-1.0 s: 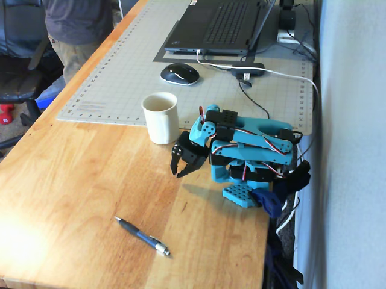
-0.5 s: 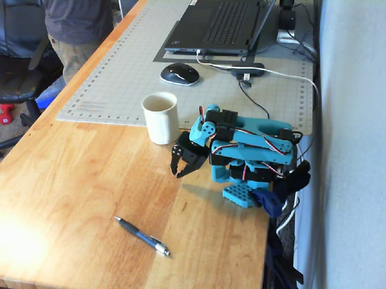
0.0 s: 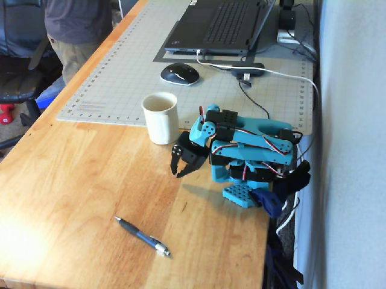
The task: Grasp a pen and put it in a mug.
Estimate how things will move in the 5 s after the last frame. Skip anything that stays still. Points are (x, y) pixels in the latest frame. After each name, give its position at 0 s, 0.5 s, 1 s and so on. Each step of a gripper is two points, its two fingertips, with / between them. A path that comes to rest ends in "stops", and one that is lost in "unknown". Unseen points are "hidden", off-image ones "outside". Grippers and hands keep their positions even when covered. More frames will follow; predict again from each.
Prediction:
blue and black pen: (143, 237) (143, 237) (143, 237) (143, 237) (143, 237) (143, 237) (143, 237) (143, 237) (144, 233) (140, 218) (115, 167)
gripper: (176, 177)/(175, 176) (153, 179)/(151, 176) (130, 189)/(128, 175) (115, 205)/(121, 194) (127, 223)/(132, 210) (119, 231)/(126, 218) (122, 233)/(125, 219) (126, 238)/(128, 223) (125, 236)/(125, 232) (119, 231)/(120, 227) (78, 168)/(79, 166)

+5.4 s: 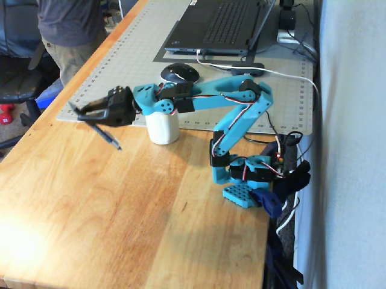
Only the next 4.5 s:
blue and black pen: (95, 126) (122, 71) (152, 57) (154, 87) (156, 107) hidden hidden (159, 107) stops
gripper: (78, 117)/(79, 113) (113, 53)/(116, 50) (144, 41)/(148, 38) (139, 80)/(142, 77) (129, 86)/(139, 75) (105, 79)/(107, 68) (120, 115)/(118, 111) (160, 164)/(157, 161) (176, 177)/(172, 175) (177, 177)/(173, 175)

